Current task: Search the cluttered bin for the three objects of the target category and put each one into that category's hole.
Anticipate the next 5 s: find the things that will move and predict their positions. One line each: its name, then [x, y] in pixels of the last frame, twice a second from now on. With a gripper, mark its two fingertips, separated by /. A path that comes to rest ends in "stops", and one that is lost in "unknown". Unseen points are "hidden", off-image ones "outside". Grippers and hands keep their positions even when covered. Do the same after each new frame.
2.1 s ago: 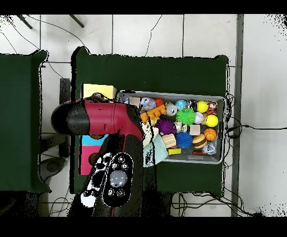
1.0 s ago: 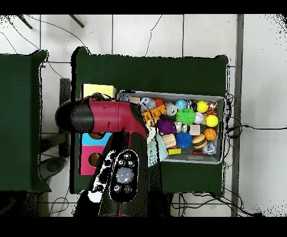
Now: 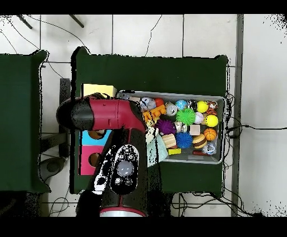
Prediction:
gripper: [109, 98]/[109, 98] [109, 98]/[109, 98] [107, 97]/[107, 97] [101, 96]/[101, 96] [100, 96]/[100, 96] [101, 96]/[101, 96] [103, 96]/[103, 96] [104, 93]/[104, 93] [103, 94]/[103, 94] [98, 89]/[98, 89] [95, 81]/[95, 81]

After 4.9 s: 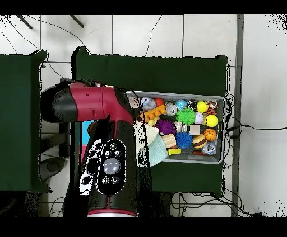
gripper: [95, 83]/[95, 83] [95, 82]/[95, 82] [98, 90]/[98, 90] [98, 96]/[98, 96] [97, 100]/[97, 100] [99, 104]/[99, 104] [100, 104]/[100, 104] [103, 102]/[103, 102] [106, 97]/[106, 97] stops

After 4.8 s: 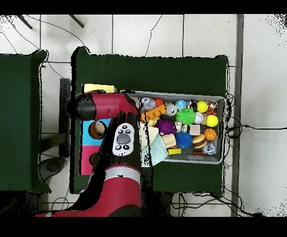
gripper: [106, 94]/[106, 94] [104, 97]/[104, 97] [107, 89]/[107, 89] [110, 84]/[110, 84] [110, 86]/[110, 86] [109, 94]/[109, 94] [110, 97]/[110, 97] [103, 95]/[103, 95] [96, 93]/[96, 93] [99, 96]/[99, 96] [104, 97]/[104, 97]

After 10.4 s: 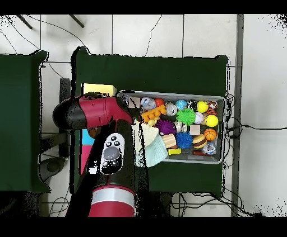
gripper: [102, 94]/[102, 94] [102, 94]/[102, 94] [102, 94]/[102, 94] [102, 94]/[102, 94] [102, 94]/[102, 94] [104, 95]/[104, 95] [103, 95]/[103, 95] [103, 95]/[103, 95] [104, 96]/[104, 96] [105, 101]/[105, 101] [104, 102]/[104, 102]

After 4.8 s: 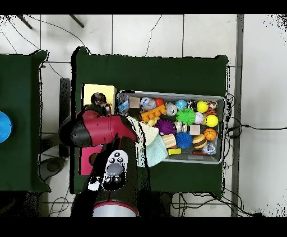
blue plastic bowl: [3, 127] [3, 127] [3, 127] [3, 127] [3, 127] [3, 127] [3, 127] [2, 120] [0, 109] hidden hidden
gripper: [104, 102]/[104, 102] [102, 102]/[102, 102] [101, 102]/[101, 102] [104, 100]/[104, 100] [105, 98]/[105, 98] [106, 97]/[106, 97] [104, 101]/[104, 101] [107, 109]/[107, 109] [112, 110]/[112, 110] [115, 106]/[122, 106] [118, 105]/[128, 105]

